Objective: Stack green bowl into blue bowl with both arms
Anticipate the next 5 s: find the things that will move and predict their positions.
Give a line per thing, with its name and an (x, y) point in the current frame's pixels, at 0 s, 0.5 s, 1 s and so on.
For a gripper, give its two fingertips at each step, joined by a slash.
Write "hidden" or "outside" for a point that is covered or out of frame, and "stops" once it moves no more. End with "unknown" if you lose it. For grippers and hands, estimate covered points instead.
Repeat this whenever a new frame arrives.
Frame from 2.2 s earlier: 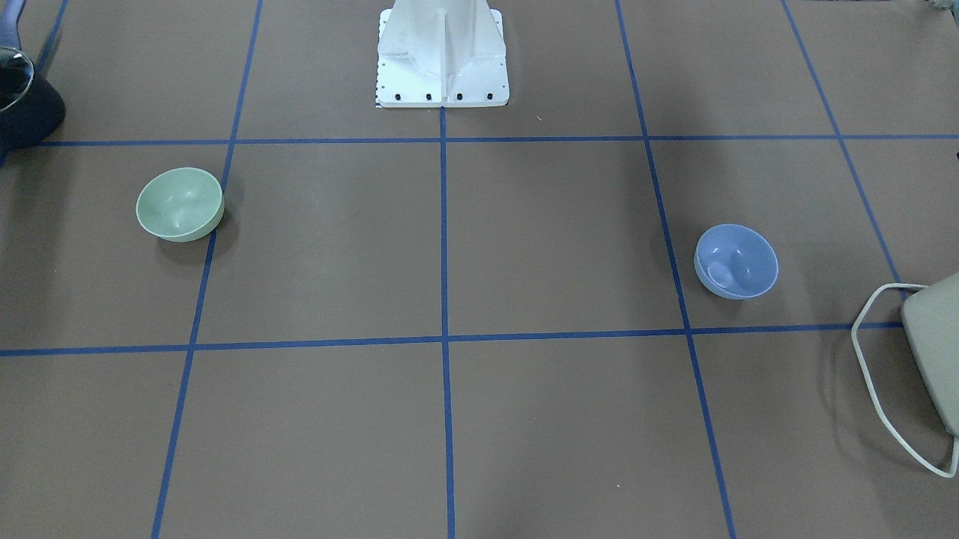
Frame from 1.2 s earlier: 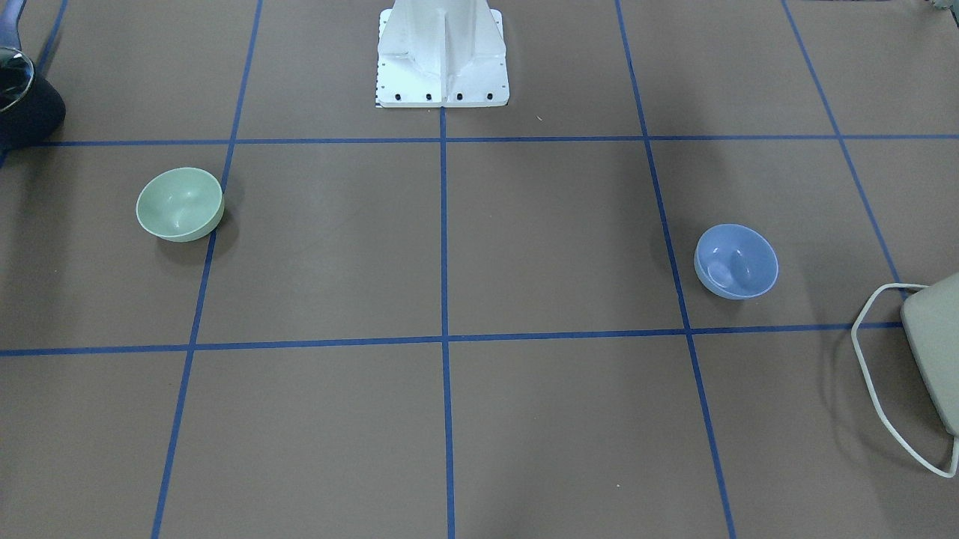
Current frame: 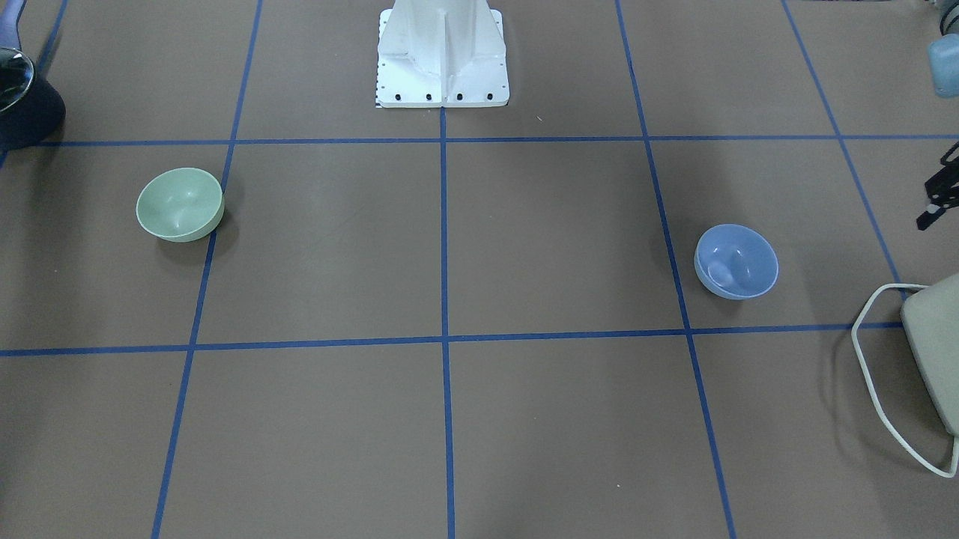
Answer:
blue bowl: (736, 262) (736, 262) (733, 261) (701, 252) (669, 243) (588, 235) (516, 231) (480, 232) (444, 233) (436, 234) (436, 234)
robot's left gripper: outside/(923, 227) (869, 270)/(810, 256) (813, 278)/(761, 264) (774, 278)/(767, 276) (731, 254)/(729, 253) (613, 248)/(610, 248) (502, 242)/(500, 241) (483, 243)/(481, 242) (477, 247)/(473, 246) (500, 243)/(460, 232) (629, 235)/(569, 217)
robot's right gripper: outside outside outside outside outside outside outside outside outside outside (9, 259)/outside

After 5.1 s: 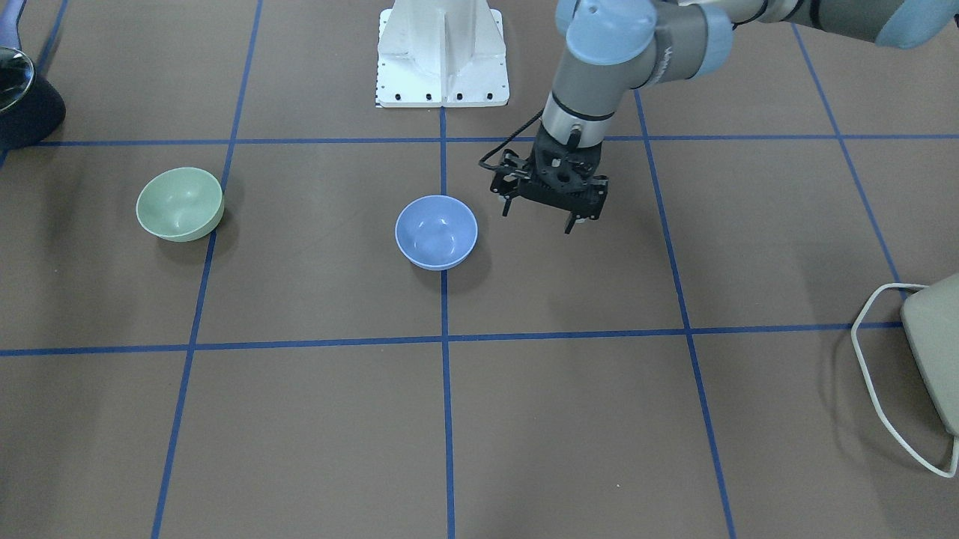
green bowl: (180, 205) (180, 205) (180, 205) (180, 205) (180, 205) (180, 206) (180, 207) (198, 208) (326, 210) (425, 212) (430, 216)
robot's left gripper: (655, 238)/(593, 220) (872, 256)/(799, 233) outside outside outside outside outside outside outside stops
robot's right gripper: (29, 255)/outside (122, 227)/(61, 234) (127, 208)/(70, 215) (140, 207)/(83, 214) (159, 205)/(106, 212) (154, 208)/(129, 212) (146, 210)/(143, 210) (153, 227)/(151, 227) (272, 221)/(269, 221) (395, 207)/(392, 206) (403, 207)/(401, 207)

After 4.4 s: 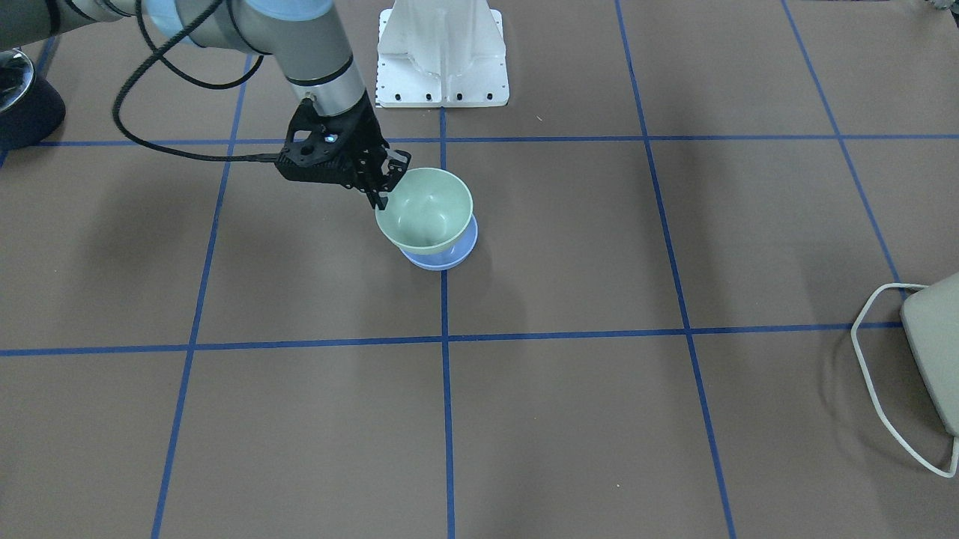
green bowl: (424, 211) (429, 215) (434, 220) (436, 223) stops
robot's right gripper: (382, 207)/(379, 207) (404, 206)/(401, 206) (400, 217)/(398, 217) (398, 220)/(396, 220) (405, 221)/(392, 220) (411, 230)/(357, 227) (265, 282)/(200, 284) (56, 285)/outside outside outside outside

